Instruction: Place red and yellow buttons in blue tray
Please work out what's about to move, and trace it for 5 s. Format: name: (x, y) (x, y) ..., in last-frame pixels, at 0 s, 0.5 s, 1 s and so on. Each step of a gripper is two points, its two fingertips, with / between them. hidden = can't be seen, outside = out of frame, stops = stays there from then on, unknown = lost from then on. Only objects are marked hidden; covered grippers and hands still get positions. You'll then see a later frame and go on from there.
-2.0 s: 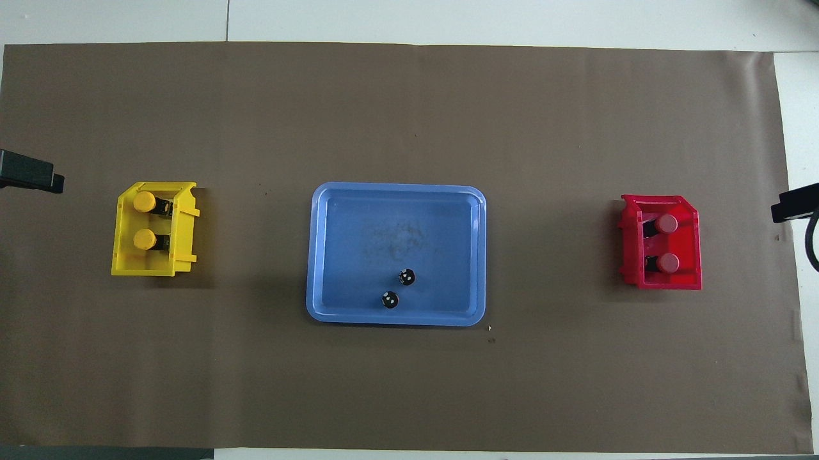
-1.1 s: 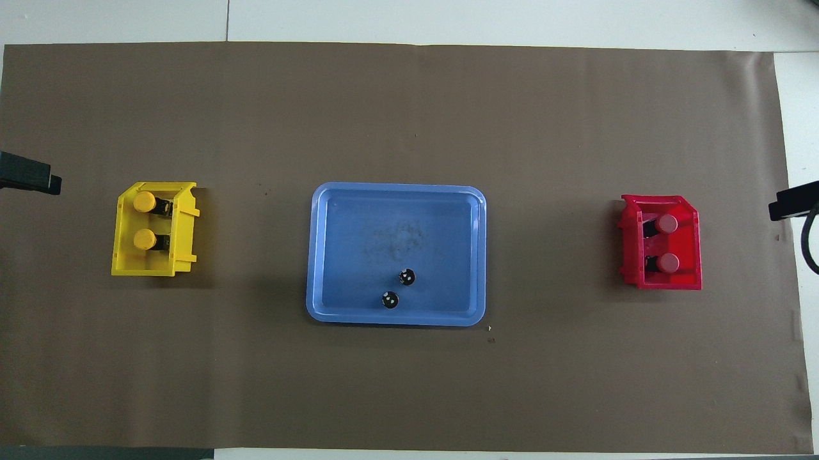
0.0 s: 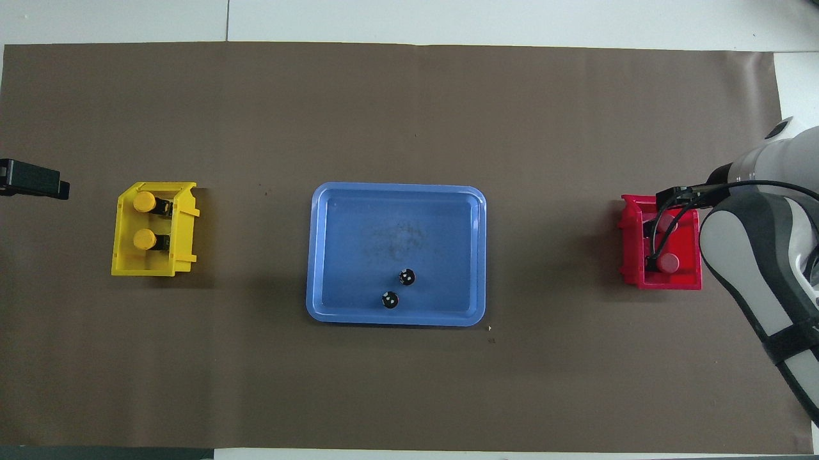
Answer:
red button: (662, 225) (662, 225) (662, 225) (662, 225) (662, 225) (662, 215) (662, 179) hidden hidden hidden hidden
yellow button: (151, 203) (151, 203) (151, 203) (151, 203) (151, 203) (151, 203) (151, 203) (151, 203) (151, 203) (151, 203) (163, 192)
robot's left gripper: (59, 189)/outside (65, 195)/outside (85, 194)/(34, 193) (112, 188)/(67, 188) (115, 185)/(70, 184) (123, 184)/(79, 186) (137, 182)/(95, 184) (154, 191)/(116, 194) (163, 196)/(128, 199) (158, 199)/(137, 201) (128, 183)/(105, 186)
robot's right gripper: (700, 201)/(660, 204) (687, 210)/(651, 212) (679, 219)/(646, 221) (681, 222)/(648, 223) (673, 226)/(652, 226) (689, 215)/(667, 216) (636, 164)/(609, 164) (443, 184)/(419, 180) (414, 198)/(392, 194) (416, 220)/(396, 216) (443, 206)/(396, 193)

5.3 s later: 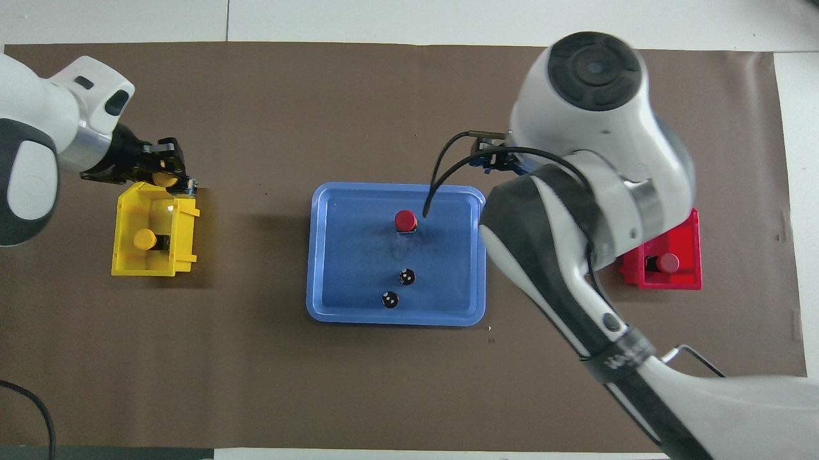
red button: (663, 263) (663, 263) (663, 263) (663, 263) (663, 263) (670, 254) (594, 227) (508, 206) hidden hidden (452, 227)
yellow button: (173, 183) (341, 218) (365, 223) stops
robot's left gripper: (181, 171)/(157, 177) (347, 207)/(326, 214) (368, 211)/(349, 218) (377, 213)/(351, 223) (356, 194)/(316, 209) (219, 171)/(166, 179) (152, 176)/(100, 176) (154, 201)/(116, 201) (148, 214)/(110, 216) (153, 223)/(119, 225) (156, 238)/(125, 239)
robot's right gripper: (545, 176)/(489, 168) (692, 237)/(645, 240) (694, 248)/(656, 254) (682, 249)/(649, 255) (681, 257)/(649, 262) (675, 255)/(656, 258) (658, 198)/(635, 201) (497, 204)/(476, 202) (465, 220)/(445, 220) (466, 223)/(441, 222) (597, 166)/(537, 160)

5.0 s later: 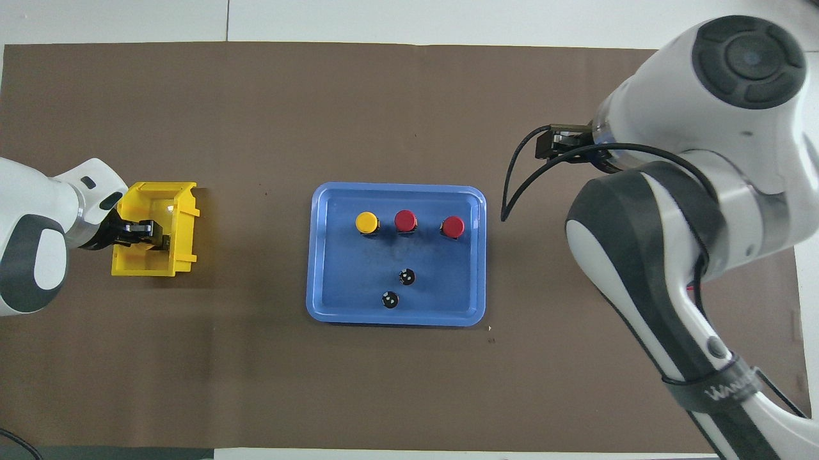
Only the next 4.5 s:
yellow button: (150, 240) (137, 230) (199, 214) (305, 217) (336, 229) stops
robot's left gripper: (156, 238)/(126, 239) (144, 230)/(122, 231) (175, 189)/(150, 193) (328, 216)/(305, 220) (341, 223)/(320, 227) (338, 227)/(317, 232) (340, 221)/(310, 228) (293, 207)/(238, 215) (122, 189)/(55, 192) (12, 191)/outside
robot's right gripper: (611, 165)/(550, 158) (782, 181)/(707, 174) outside/(786, 203) outside/(780, 201) stops

